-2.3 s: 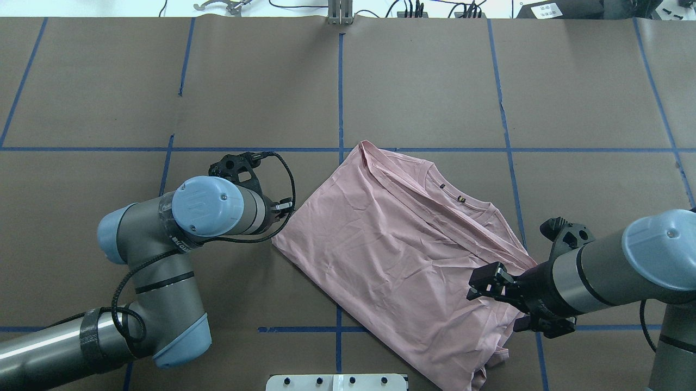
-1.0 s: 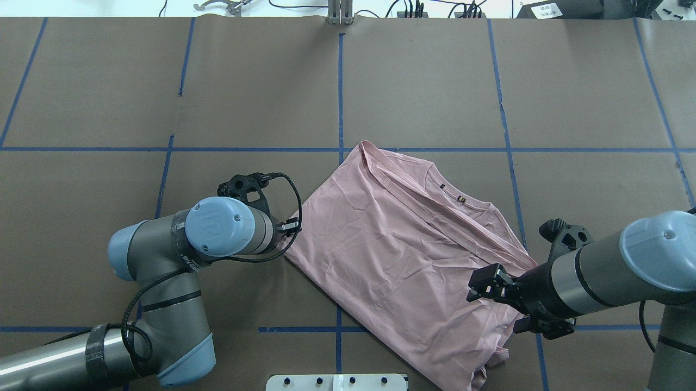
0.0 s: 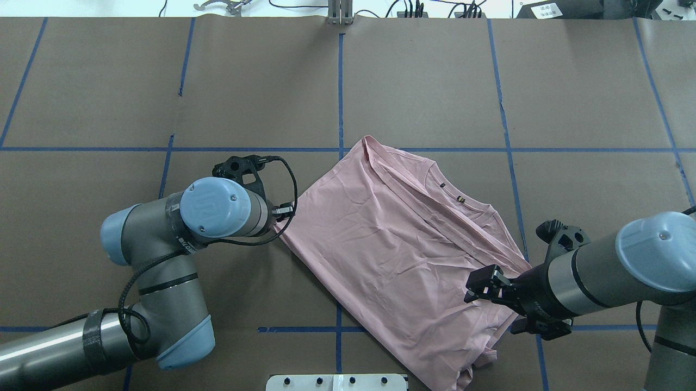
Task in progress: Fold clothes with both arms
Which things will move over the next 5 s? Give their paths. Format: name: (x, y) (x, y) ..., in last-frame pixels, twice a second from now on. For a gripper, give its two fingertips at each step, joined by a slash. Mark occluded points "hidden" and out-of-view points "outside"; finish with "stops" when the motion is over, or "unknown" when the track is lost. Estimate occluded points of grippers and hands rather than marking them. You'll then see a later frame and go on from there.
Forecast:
pink T-shirt: (406, 255) (383, 236) (359, 207) (354, 197) (351, 192) stops
robot's left gripper: (274, 219)/(274, 219) (268, 158)/(268, 158) (279, 100)/(279, 100) (278, 85)/(283, 84) (267, 86)/(285, 80) (257, 99)/(277, 92) stops
robot's right gripper: (468, 298)/(510, 327) (465, 292)/(507, 321) (465, 275)/(506, 305) (454, 264)/(494, 294) (424, 271)/(461, 296) (402, 277)/(434, 298) (403, 267)/(429, 284) (406, 261)/(430, 277) (406, 261)/(428, 275) (412, 263)/(424, 272) (419, 266)/(419, 266)

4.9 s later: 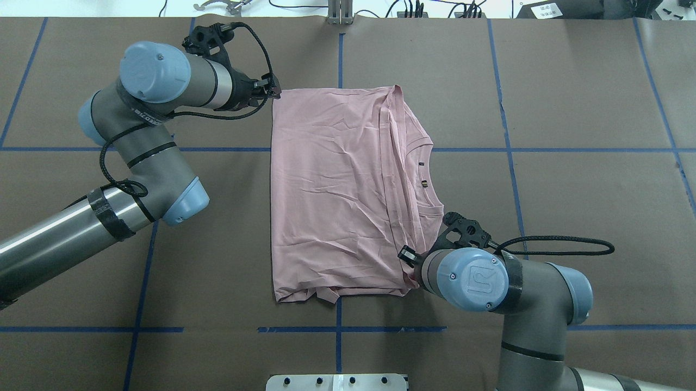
robot's left gripper: (259, 101)/(279, 94) (258, 102)/(278, 95) (258, 103)/(278, 95) (258, 103)/(278, 96) (259, 104)/(279, 97) (259, 105)/(279, 98) (260, 106)/(280, 99) (261, 106)/(280, 99) (269, 137)/(289, 127) (272, 224)/(293, 212) (270, 277)/(292, 264)
robot's right gripper: (419, 266)/(419, 267) (420, 265)/(421, 266) (415, 259)/(427, 268) (411, 257)/(427, 267) (410, 255)/(427, 267) (413, 256)/(430, 268) (414, 259)/(429, 269) (419, 263)/(420, 264) stops

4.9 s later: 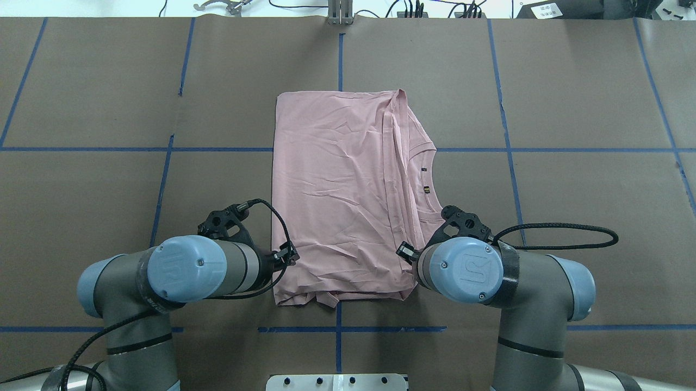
pink T-shirt: (351, 197) (351, 197) (351, 197) (351, 197) (353, 206) (355, 218) (357, 194) (356, 182) stops
robot's left gripper: (272, 271)/(294, 258) (268, 288)/(290, 276) (271, 296)/(289, 286) (277, 297)/(288, 291) (283, 294)/(283, 294) (273, 286)/(274, 285) (272, 200)/(273, 199) (273, 160)/(273, 160) (255, 111)/(263, 108) (229, 97)/(244, 94) (142, 82)/(158, 82)
robot's right gripper: (420, 266)/(421, 266) (420, 266)/(421, 267) (420, 266)/(422, 267) (420, 266)/(422, 267) (421, 268)/(422, 269) (436, 270)/(437, 272) (419, 197)/(420, 198) (413, 158)/(414, 159) (406, 106)/(416, 111) (432, 70)/(465, 84) (536, 54)/(573, 66)

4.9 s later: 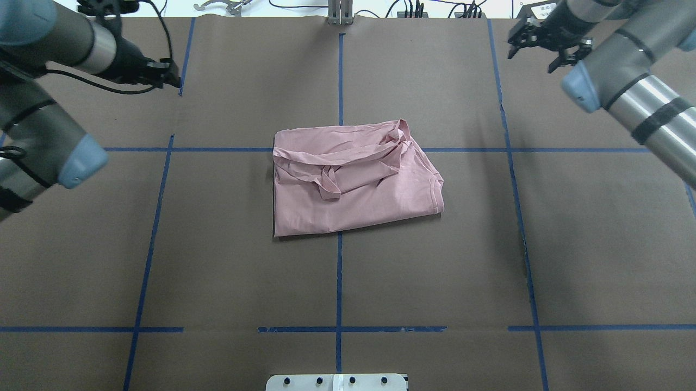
robot's left gripper: (165, 84)/(181, 84) (10, 78)/(27, 83) outside outside outside outside outside outside outside outside outside
robot's right gripper: (510, 57)/(546, 70) (644, 80)/(681, 86) outside outside outside outside outside stops

